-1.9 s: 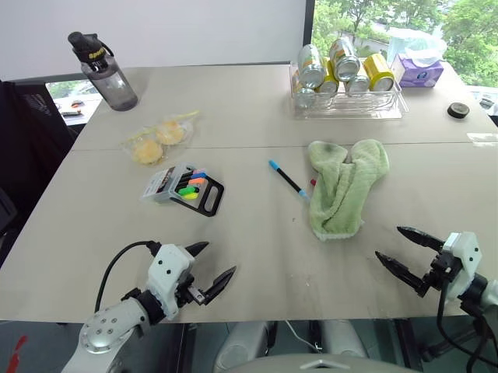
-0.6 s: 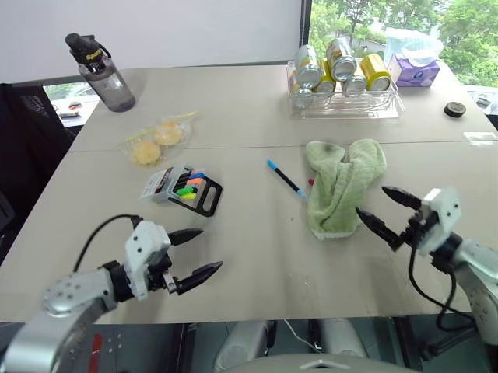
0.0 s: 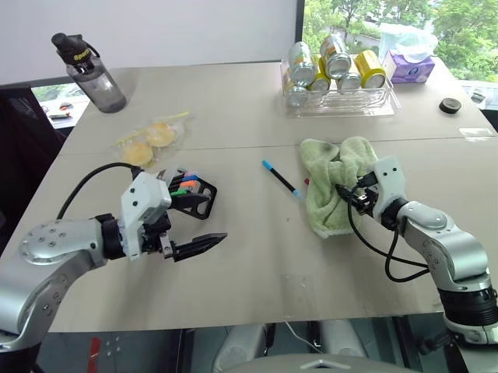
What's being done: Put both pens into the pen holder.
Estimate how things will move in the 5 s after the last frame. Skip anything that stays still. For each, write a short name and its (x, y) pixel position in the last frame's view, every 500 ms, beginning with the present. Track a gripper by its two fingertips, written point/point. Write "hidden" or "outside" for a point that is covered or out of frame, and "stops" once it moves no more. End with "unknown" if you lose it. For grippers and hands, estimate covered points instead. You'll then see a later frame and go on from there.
green towel: (338, 184) (336, 177) (425, 151) (445, 172) (440, 182) stops
black pen with pink cap: (331, 200) (331, 200) (331, 200) (331, 200) (331, 200) (331, 200) (329, 187) (310, 162) (291, 159) (275, 158) (245, 164)
left gripper: (211, 197)/(228, 234) (225, 176)/(244, 214) (247, 154)/(266, 196) (258, 147)/(275, 190) (238, 164)/(254, 202) (216, 190)/(233, 226) (220, 175)/(240, 207) (240, 157)/(259, 172) (269, 148)/(279, 155) (282, 143)/(288, 146) (256, 145)/(262, 148)
right gripper: (348, 176)/(335, 185) (346, 163)/(342, 166) (447, 132)/(446, 136) (478, 149)/(481, 156) (415, 152)/(401, 166) (353, 191)/(339, 205) (340, 194)/(333, 201) (322, 176)/(318, 181) (306, 175)/(301, 182) (305, 174)/(301, 184) (347, 169)/(345, 187)

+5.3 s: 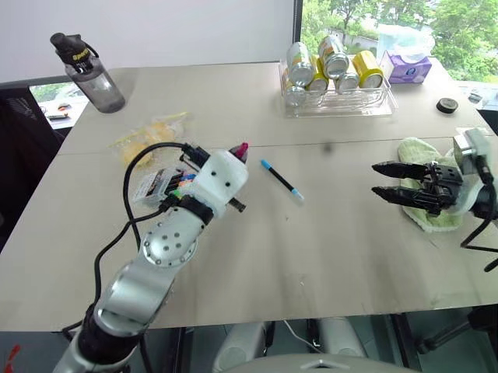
black pen with pink cap: (227, 167) (214, 175) (216, 173) (204, 168) (199, 172) hidden hidden (176, 184) stops
black pen with blue cap: (285, 180) (285, 180) (285, 180) (285, 180) (285, 180) (285, 180) (285, 180) (285, 180) (282, 180) (270, 164) (256, 145)
left gripper: (240, 146)/(247, 150) (231, 157)/(237, 165) (233, 155)/(238, 165) (220, 151)/(226, 161) (213, 155)/(220, 165) (190, 145)/(219, 169) (195, 165)/(230, 192) (219, 205)/(250, 228) (214, 212)/(243, 237) (224, 184)/(253, 199) (245, 147)/(268, 145)
right gripper: (372, 166)/(371, 189) (362, 163)/(365, 189) (355, 162)/(358, 189) (355, 160)/(356, 187) (355, 159)/(354, 186) (355, 160)/(354, 187) (334, 164)/(329, 189) (299, 170)/(287, 191) (294, 188)/(285, 193) (285, 177)/(282, 181) (273, 164)/(269, 169)

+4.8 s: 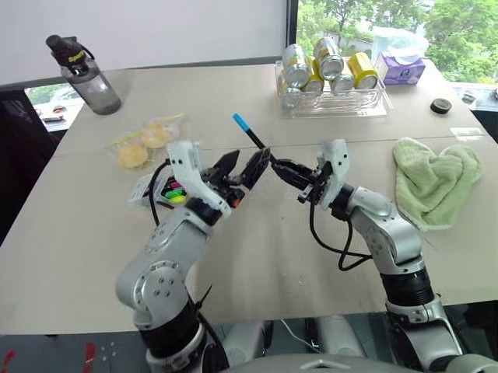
black pen with blue cap: (258, 141) (254, 151) (245, 154) (228, 158) (211, 161) (206, 165) (202, 167) (203, 167) (205, 167) (195, 169) hidden
left gripper: (239, 150)/(269, 148) (254, 142)/(265, 141) (252, 141)/(258, 143) (237, 142)/(243, 147) (221, 143)/(227, 151) (216, 147)/(222, 155) (212, 151)/(218, 158) (209, 147)/(219, 158) (199, 136)/(223, 160) (177, 134)/(210, 162) (166, 132)/(203, 156)
right gripper: (275, 159)/(271, 164) (271, 170)/(267, 177) (283, 169)/(280, 179) (305, 161)/(302, 178) (326, 153)/(324, 177) (331, 152)/(328, 177) (331, 154)/(328, 179) (331, 155)/(329, 180) (332, 153)/(329, 178) stops

